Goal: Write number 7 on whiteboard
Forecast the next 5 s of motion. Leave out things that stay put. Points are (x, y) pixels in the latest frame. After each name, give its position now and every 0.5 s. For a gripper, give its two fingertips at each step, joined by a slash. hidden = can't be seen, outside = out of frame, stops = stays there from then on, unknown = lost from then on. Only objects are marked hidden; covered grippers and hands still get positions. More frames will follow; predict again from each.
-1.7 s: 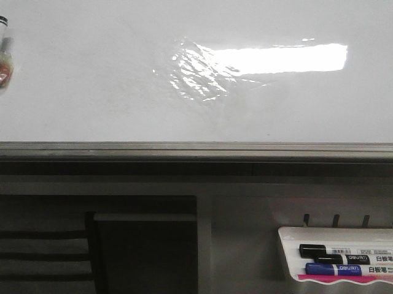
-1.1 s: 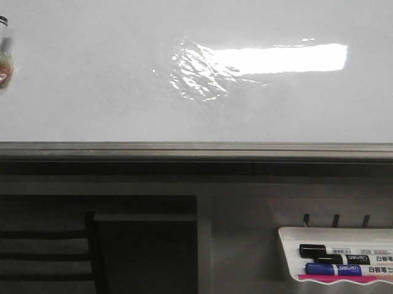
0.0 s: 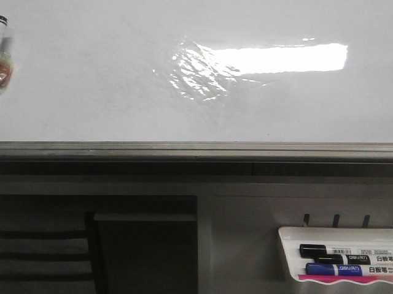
black whiteboard marker with taped red magnet: (1, 60) (1, 60) (1, 60) (1, 60) (1, 60) (1, 60) (1, 60) (0, 58) (7, 53) (50, 51) (146, 52)
left gripper: outside outside outside outside outside outside outside (10, 74)/(0, 54) (9, 74)/(1, 44) (44, 89)/(33, 40) (128, 94)/(115, 47)

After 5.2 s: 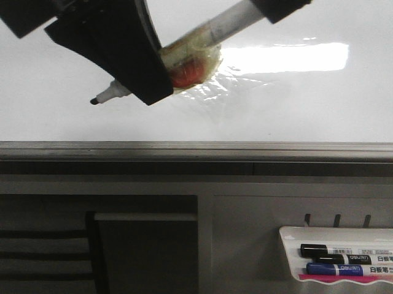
black whiteboard marker with taped red magnet: (184, 52) (186, 51) (186, 51) (188, 50) (264, 18) (337, 30) (318, 45) (256, 34) (267, 45) (276, 50) (278, 39)
right gripper: (264, 13)/(270, 0) (203, 50)/(215, 28) (205, 53)/(215, 31) (206, 53)/(216, 31) (290, 18)/(289, 10) (359, 30)/(359, 20) (330, 44)/(340, 34) (260, 33)/(274, 29) (271, 43)/(285, 38) (282, 48)/(295, 42) (291, 39)/(301, 27)

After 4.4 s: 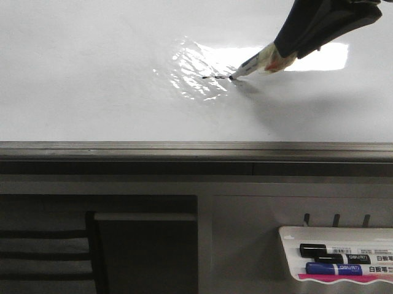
black whiteboard marker with taped red magnet: (276, 53) (277, 41) (279, 30) (281, 18) (277, 17) (256, 10) (193, 11) (33, 40) (1, 58) stops
left gripper: outside outside outside (236, 81)/(215, 40) (243, 85)/(221, 41) (226, 73)/(208, 34) (169, 65)/(154, 30) (24, 73)/(15, 43) (1, 70)/(0, 50) (2, 59)/(0, 49) outside
right gripper: (280, 50)/(294, 45) (289, 41)/(300, 30) (298, 31)/(306, 15) (307, 21)/(312, 0) (307, 21)/(312, 0) outside outside outside outside outside outside

